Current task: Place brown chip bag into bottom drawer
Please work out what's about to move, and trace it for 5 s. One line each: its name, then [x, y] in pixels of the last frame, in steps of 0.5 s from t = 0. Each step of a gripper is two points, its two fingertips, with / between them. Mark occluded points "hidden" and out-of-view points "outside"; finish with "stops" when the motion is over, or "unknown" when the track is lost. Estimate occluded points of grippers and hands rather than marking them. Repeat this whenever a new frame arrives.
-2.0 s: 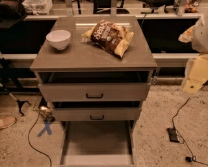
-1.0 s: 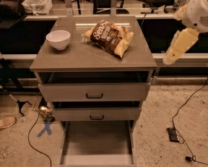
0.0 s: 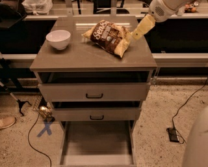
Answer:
brown chip bag: [110, 38] [110, 38] [110, 38] [110, 38] [110, 38] [111, 37] [116, 36] [115, 38] [115, 43] [122, 59] [129, 75]
robot gripper: [133, 39]/[132, 34] [123, 42]/[123, 37] [111, 43]/[112, 38] [108, 41]/[109, 36] [109, 37]/[110, 34] [112, 34]/[113, 32] [118, 32]/[119, 30] [118, 34]/[118, 31] [119, 38]/[120, 35] [127, 54]/[127, 51] [135, 70]/[135, 67]

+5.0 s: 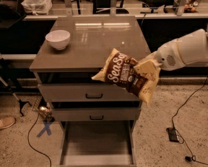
brown chip bag: [129, 75] [128, 79] [124, 94] [116, 123] [111, 137] [110, 138] [106, 141] [97, 140] [93, 142] [93, 146] [92, 150]
robot gripper: [135, 70]/[135, 67] [134, 74]/[135, 71] [132, 89]/[133, 86] [124, 118]/[124, 115] [119, 134]/[120, 130] [117, 135]/[118, 132] [112, 139]/[112, 136] [102, 140]/[103, 138] [98, 143]/[98, 140] [96, 146]/[96, 143] [94, 149]/[94, 146]

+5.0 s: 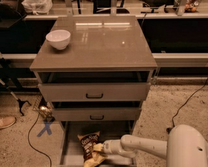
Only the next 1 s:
brown chip bag: [92, 150] [94, 149] [96, 148]
robot gripper: [94, 149]/[94, 146] [95, 146]/[96, 146] [96, 143]/[97, 146]

